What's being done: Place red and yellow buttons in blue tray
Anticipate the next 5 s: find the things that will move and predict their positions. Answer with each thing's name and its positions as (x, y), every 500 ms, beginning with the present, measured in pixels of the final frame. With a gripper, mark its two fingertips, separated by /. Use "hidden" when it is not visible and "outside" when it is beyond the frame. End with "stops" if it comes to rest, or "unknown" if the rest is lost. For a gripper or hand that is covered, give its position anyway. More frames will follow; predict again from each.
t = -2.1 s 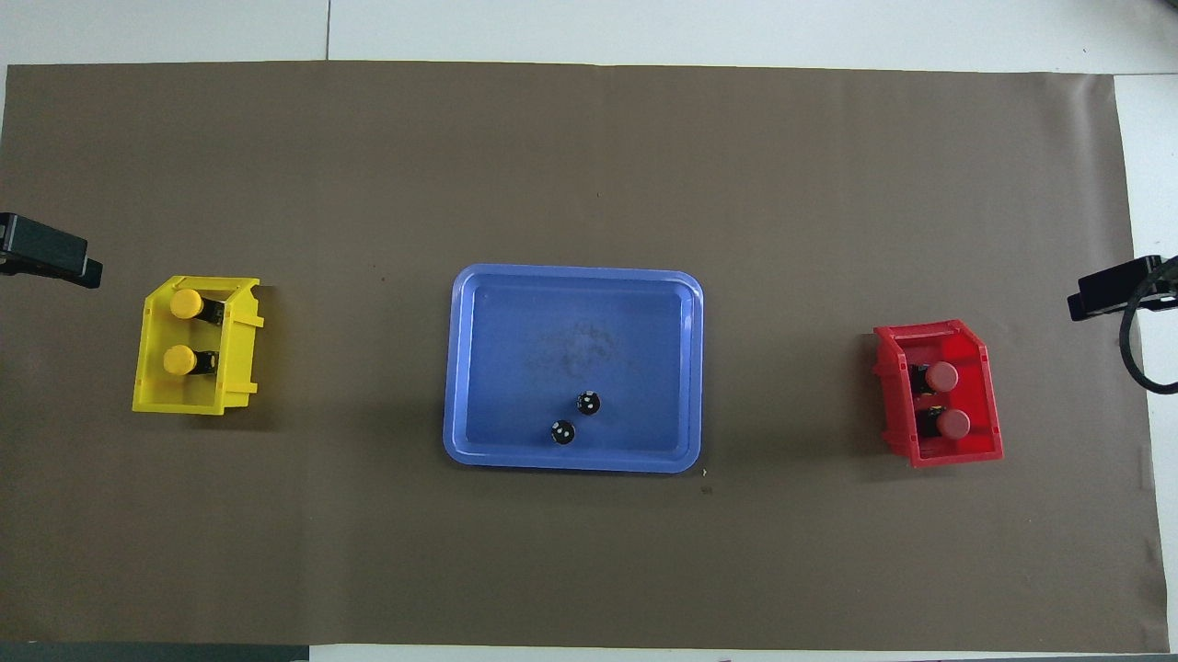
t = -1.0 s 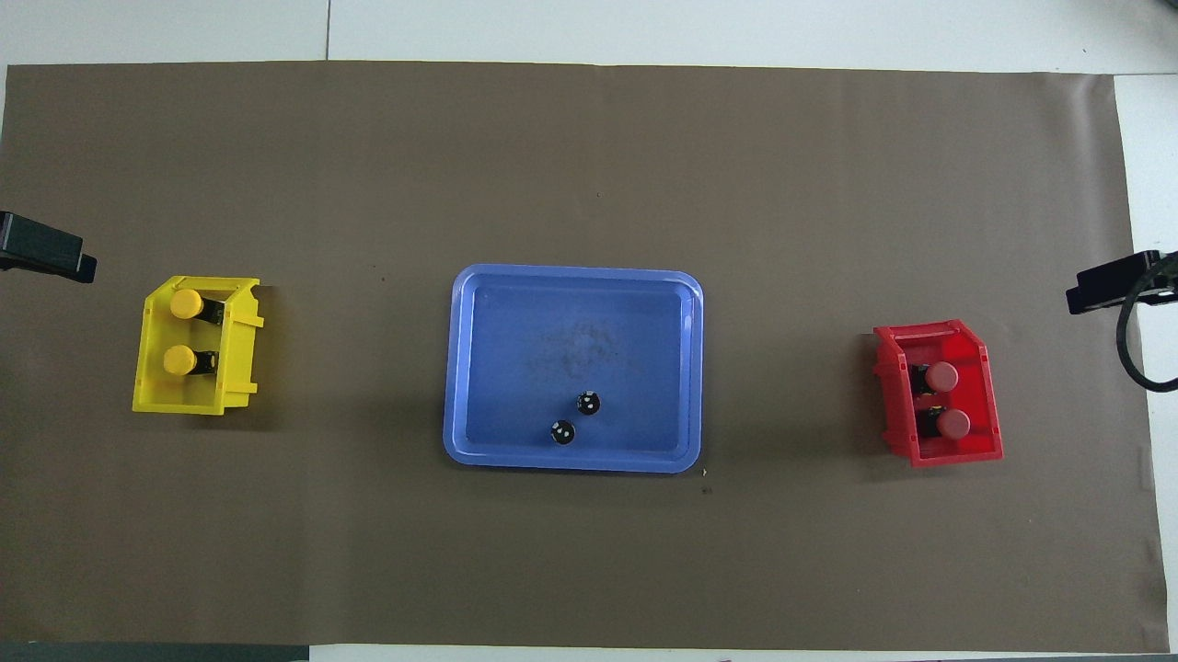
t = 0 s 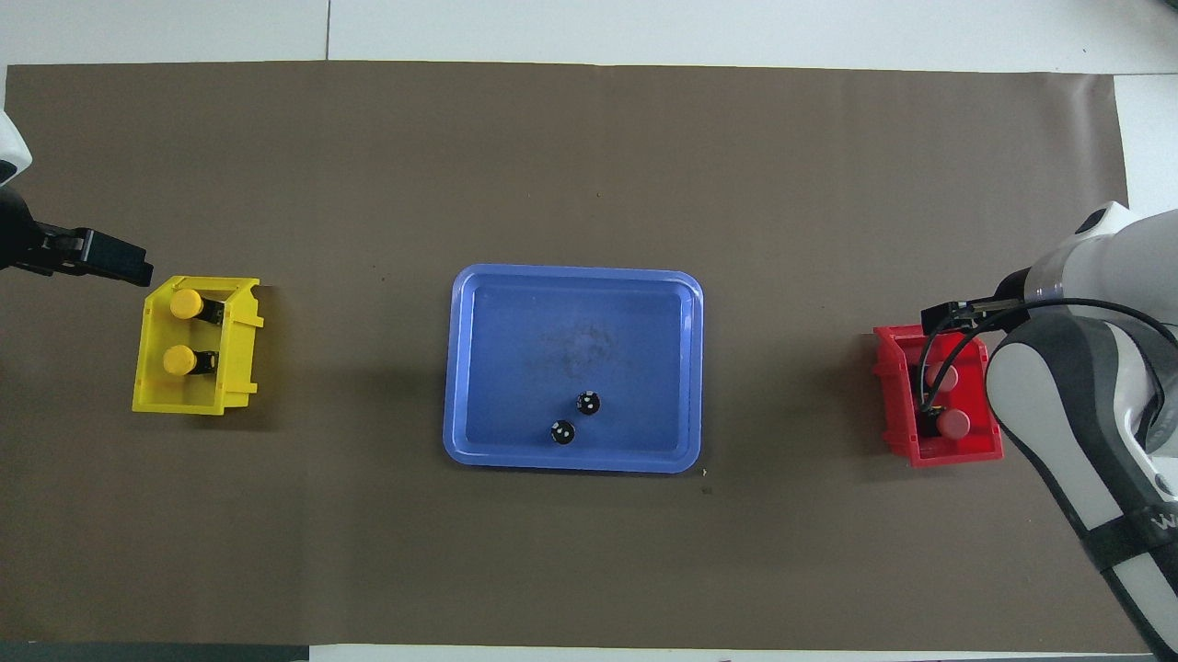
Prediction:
yellow button: (195, 305) (195, 305) (195, 305) (195, 305) (195, 305) (195, 305) (194, 305) (151, 287) (173, 281) (326, 290) (405, 289)
red button: (935, 377) (935, 377) (935, 377) (935, 377) (936, 376) (948, 364) hidden hidden hidden hidden (591, 329)
robot's left gripper: (139, 273)/(47, 264) (167, 279)/(84, 273) (187, 282)/(112, 279) (195, 288)/(143, 287) (201, 295)/(151, 294) (209, 307)/(162, 307) (199, 304)/(169, 304) (122, 276)/(86, 277) (200, 278)/(160, 279) (331, 279)/(293, 283) (419, 274)/(385, 280)
robot's right gripper: (991, 322)/(929, 326) (969, 341)/(917, 345) (960, 355)/(911, 360) (967, 366)/(920, 372) (956, 369)/(927, 373) (996, 343)/(964, 348) (900, 280)/(864, 282) (704, 295)/(671, 293) (638, 310)/(607, 310) (613, 326)/(584, 327) (620, 312)/(578, 314)

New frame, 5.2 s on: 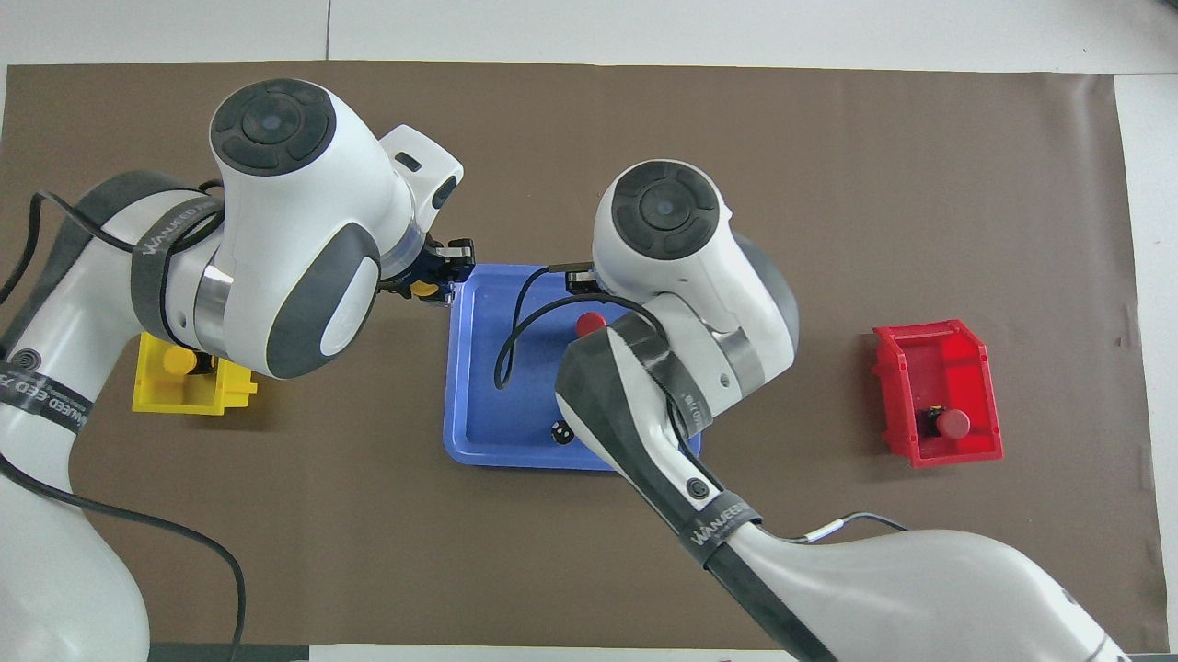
yellow button: (431, 289) (497, 304) (525, 312) stops
red button: (944, 423) (944, 423) (944, 423) (944, 423) (944, 423) (944, 423) (944, 423) (944, 423) (962, 410) (862, 361) (679, 302)
robot's left gripper: (441, 281)/(408, 286) (512, 298)/(481, 303) (539, 310)/(510, 315) (540, 308)/(511, 314) (541, 311)/(509, 317) (545, 309)/(494, 319) (467, 285)/(404, 298) (290, 247)/(209, 255) (160, 256)/(93, 258) (194, 303)/(147, 305) (192, 337)/(148, 338)
robot's right gripper: (649, 291)/(605, 291) (883, 294)/(830, 295) (987, 365)/(941, 368) (989, 395)/(945, 400) (976, 402)/(935, 407) (972, 409)/(932, 414) (966, 414)/(927, 420) (960, 417)/(930, 423) (972, 411)/(942, 417) (954, 329)/(917, 334) (694, 294)/(660, 292)

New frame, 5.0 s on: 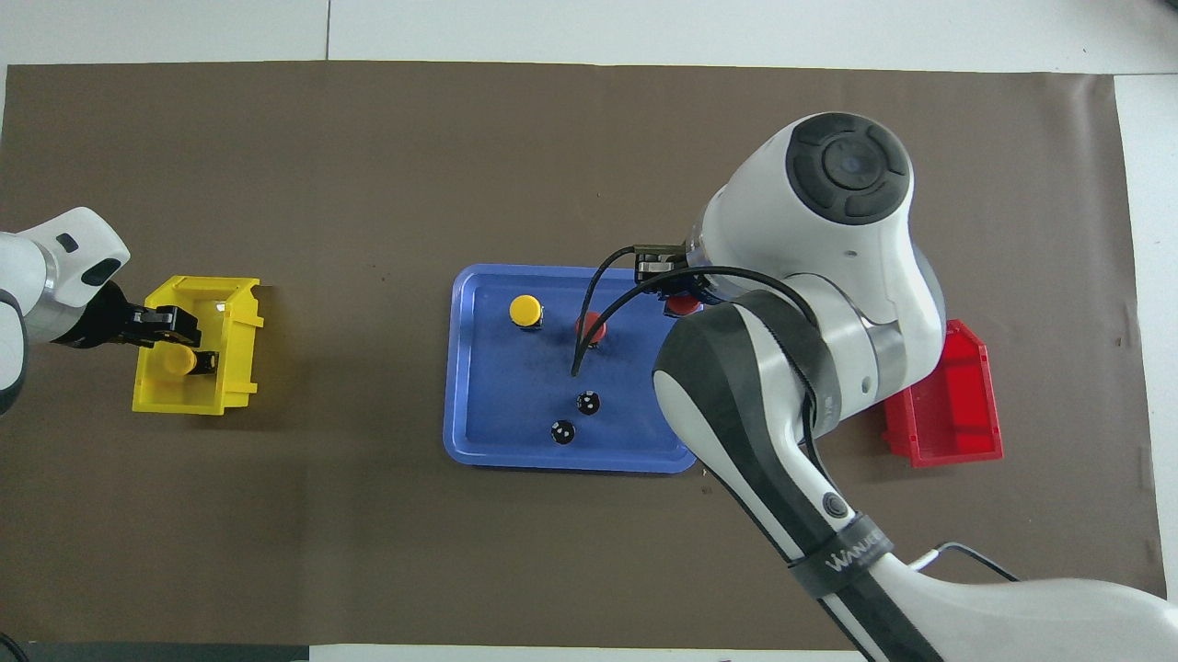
yellow button: (190, 360) (190, 360) (190, 360) (185, 352) (201, 301) (375, 287) (472, 311) (485, 317) stops
red button: (681, 302) (657, 312) (657, 331) stops
robot's left gripper: (191, 336)/(148, 337) (193, 345)/(150, 345) (194, 352)/(152, 353) (187, 352)/(158, 353) (185, 276)/(147, 278) (400, 273)/(367, 279) (489, 304)/(458, 310) (496, 308)/(467, 314) (501, 302)/(456, 311) (487, 287)/(435, 298) (387, 257)/(302, 271)
robot's right gripper: (702, 293)/(668, 291) (676, 310)/(645, 308) (673, 328)/(641, 326) (768, 277)/(690, 272) (1033, 256)/(926, 245) outside/(1131, 289) outside/(1076, 318) outside/(1093, 312) stops

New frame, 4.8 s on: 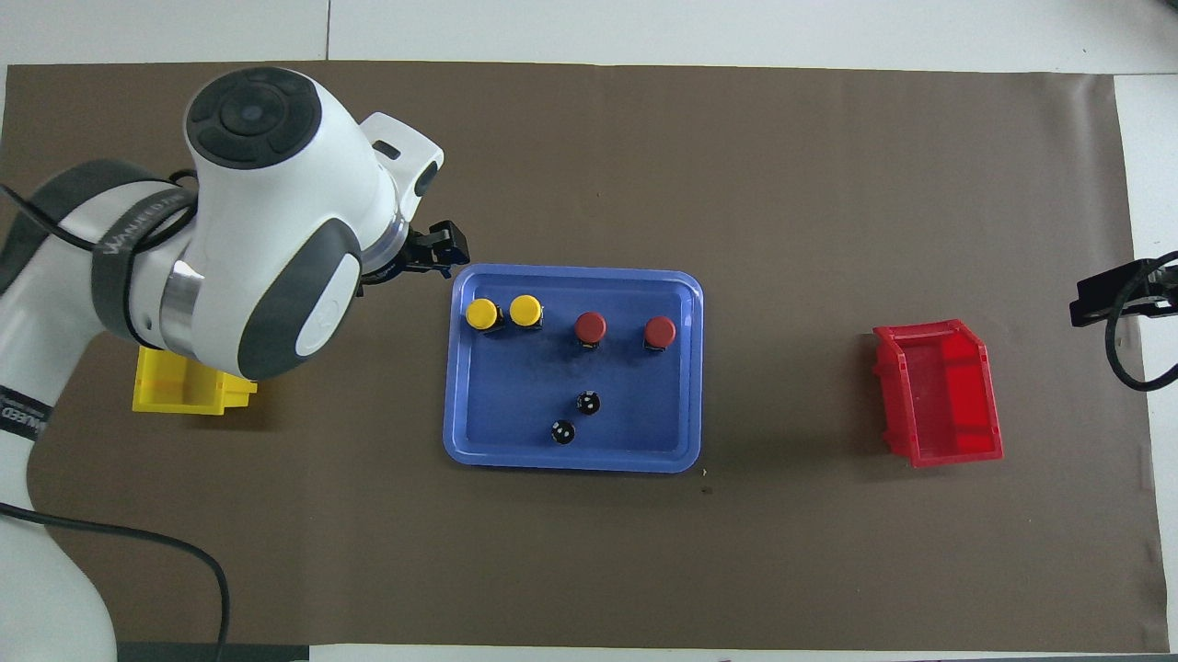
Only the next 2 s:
robot's left gripper: (440, 268)/(362, 285) (254, 243)/(163, 250) (55, 272)/outside (55, 307)/outside (123, 331)/(13, 322)

